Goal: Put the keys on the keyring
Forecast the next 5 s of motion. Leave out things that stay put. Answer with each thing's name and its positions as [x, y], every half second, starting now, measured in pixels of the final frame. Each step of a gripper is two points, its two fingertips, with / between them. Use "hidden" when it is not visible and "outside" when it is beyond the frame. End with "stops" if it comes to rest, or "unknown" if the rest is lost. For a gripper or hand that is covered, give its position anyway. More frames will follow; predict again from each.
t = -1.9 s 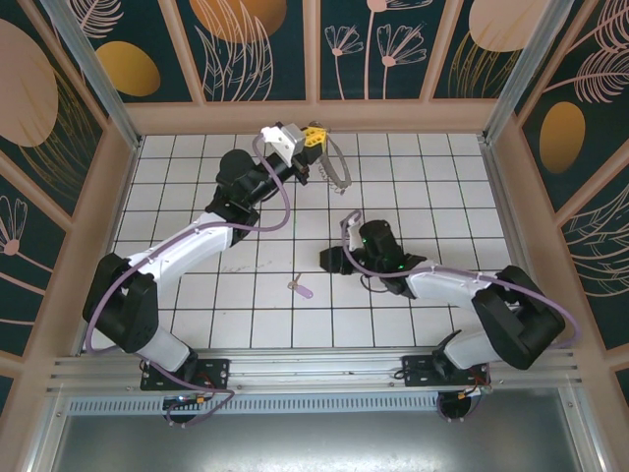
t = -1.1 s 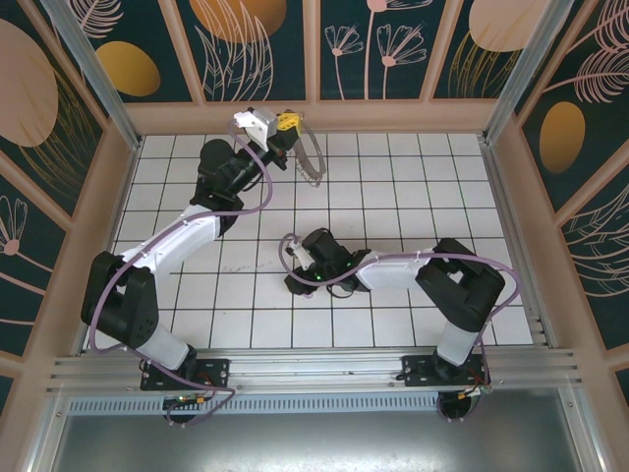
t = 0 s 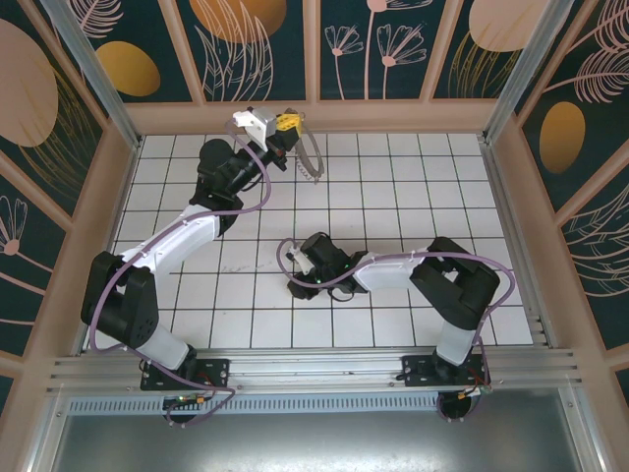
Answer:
key with pink tag: [300, 289] [297, 291] hidden hidden hidden hidden [300, 290] [300, 290] hidden hidden [318, 288]
robot's right gripper: [289, 287]/[295, 282] [291, 287]/[291, 286] [295, 267]/[296, 266] [289, 288]/[295, 281] [284, 292]/[289, 285] [283, 290]/[283, 290] [307, 275]/[307, 275] [298, 284]/[306, 278] [284, 296]/[292, 287] [286, 290]/[286, 290] [317, 276]/[317, 276]

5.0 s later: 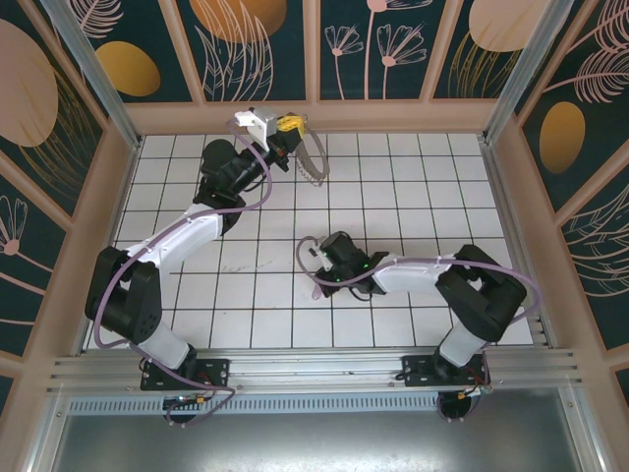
large metal keyring: [311, 151] [311, 152] [311, 151] [312, 153] [312, 153] [311, 151] [311, 151] [311, 152] [314, 155] [325, 165] [336, 174]
key with pink tag: [318, 288] [333, 275] [341, 277] [343, 281] [343, 281] [343, 281] [342, 280] [347, 252] [353, 219] [358, 190] [363, 160]
robot's left gripper: [301, 120]/[301, 120] [301, 120]/[301, 120] [302, 121]/[302, 121] [303, 119]/[303, 119] [303, 119]/[303, 119] [303, 119]/[303, 119] [303, 118]/[303, 118] [303, 118]/[303, 118] [306, 122]/[306, 122] [322, 130]/[322, 130] [336, 145]/[336, 145]
robot's right gripper: [318, 276]/[318, 276] [338, 258]/[338, 258] [340, 266]/[340, 266] [338, 268]/[340, 267] [336, 268]/[341, 267] [336, 270]/[340, 269] [338, 270]/[338, 270] [339, 259]/[339, 259] [360, 206]/[360, 206] [376, 156]/[376, 156] [369, 147]/[369, 147]

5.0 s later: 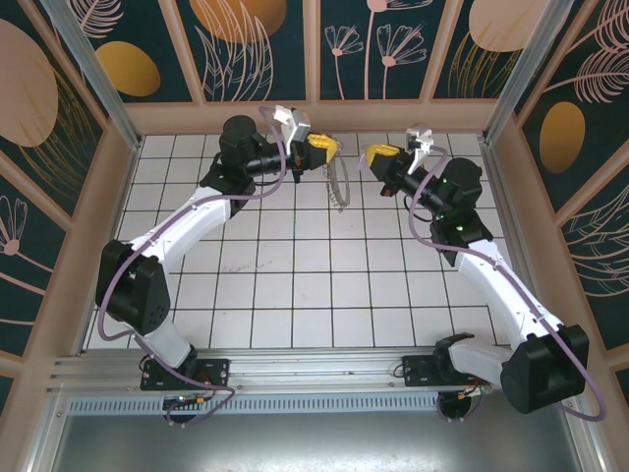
large metal keyring: [336, 174] [338, 177] [340, 179] [342, 182] [342, 182] [343, 182] [343, 182] [341, 185] [339, 188] stops
key with pink tag: [363, 160] [357, 162] [352, 163] [347, 164] [352, 198] [356, 232] [360, 259] hidden hidden hidden [383, 263]
robot's left gripper: [336, 145]/[336, 145] [341, 152]/[341, 152] [344, 156]/[344, 156] [344, 157]/[344, 157] [342, 158]/[342, 158] [343, 158]/[343, 158] [342, 153]/[342, 153] [340, 160]/[340, 160] [337, 161]/[337, 161] stops
robot's right gripper: [369, 147]/[369, 147] [363, 153]/[363, 152] [352, 154]/[352, 154] [350, 152]/[350, 152] [351, 150]/[351, 150] [353, 152]/[353, 152] [360, 155]/[360, 155] [378, 179]/[384, 178] [390, 241]/[401, 245] [394, 254]/[406, 259] [374, 243]/[385, 246]

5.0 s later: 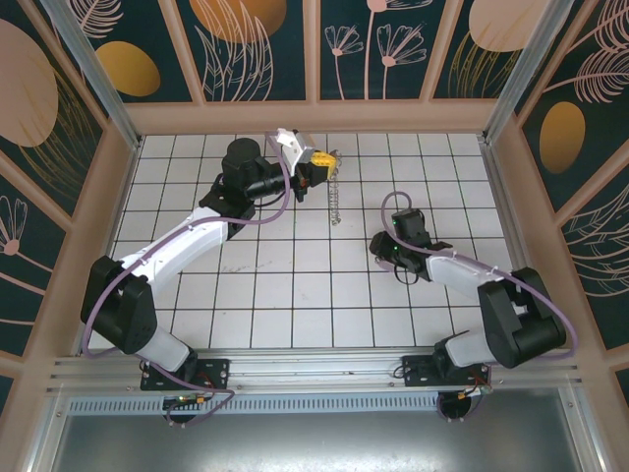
key with pink tag: [383, 263] hidden hidden hidden [371, 256] [371, 254] [371, 252] [371, 251] [370, 251] [367, 251] [362, 253]
robot's right gripper: [374, 243]/[385, 247] [379, 253]/[389, 256] [375, 254]/[381, 255] [376, 254]/[376, 254] [379, 240]/[379, 240] [370, 252]/[378, 254] [369, 254]/[377, 256] [368, 235]/[378, 239] [369, 239]/[383, 245] [361, 239]/[374, 244] [360, 246]/[360, 246]

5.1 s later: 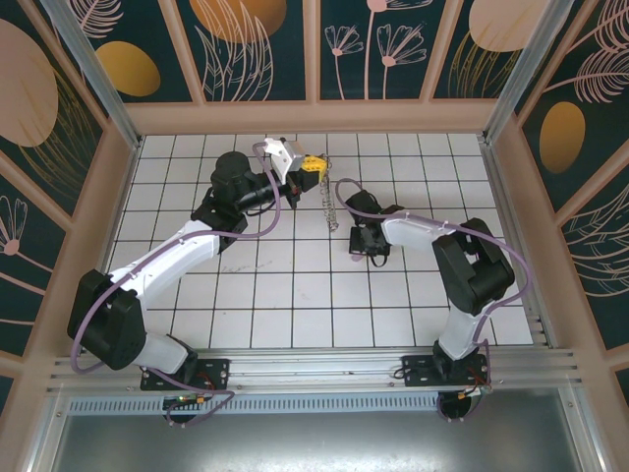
key with pink tag: [361, 254] [364, 255] [367, 256] [367, 257] [370, 256] [380, 255] hidden hidden [365, 241] [365, 228] [366, 207]
robot's right gripper: [363, 247]/[363, 247] [376, 239]/[377, 239] [367, 251]/[386, 257] [365, 254]/[375, 256] [372, 258]/[373, 258] [386, 243]/[387, 243] [368, 235]/[368, 235] [360, 262]/[360, 262] [365, 239]/[365, 239] [370, 230]/[370, 230] [371, 202]/[371, 202]

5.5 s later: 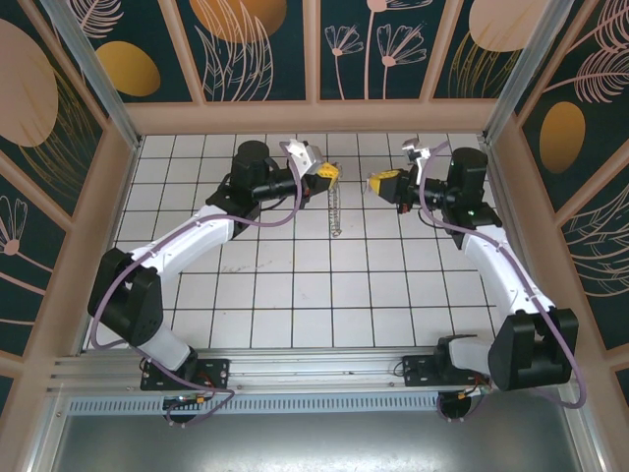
large metal keyring: [334, 200] [339, 199] [341, 200] [340, 200] [341, 200] [342, 199] [343, 198] [342, 195] [344, 191] [346, 186] [348, 183]
key with pink tag: [368, 186] [359, 186] [350, 184] [346, 181] [345, 180] [346, 180] [346, 179] [350, 178] [352, 173] [353, 168] [354, 164]
robot's left gripper: [337, 173]/[337, 173] [340, 173]/[340, 173] [342, 172]/[342, 173] [343, 174]/[343, 174] [343, 174]/[343, 174] [343, 173]/[343, 173] [343, 171]/[343, 171] [344, 169]/[344, 169] [346, 160]/[346, 160] [348, 150]/[348, 150] [348, 148]/[348, 148]
robot's right gripper: [370, 180]/[370, 179] [361, 178]/[361, 178] [352, 179]/[352, 179] [348, 177]/[348, 177] [348, 177]/[348, 177] [351, 175]/[351, 175] [350, 177]/[350, 177] [349, 182]/[351, 177] [373, 170]/[379, 162] [366, 149]/[372, 141] [352, 152]/[356, 146]

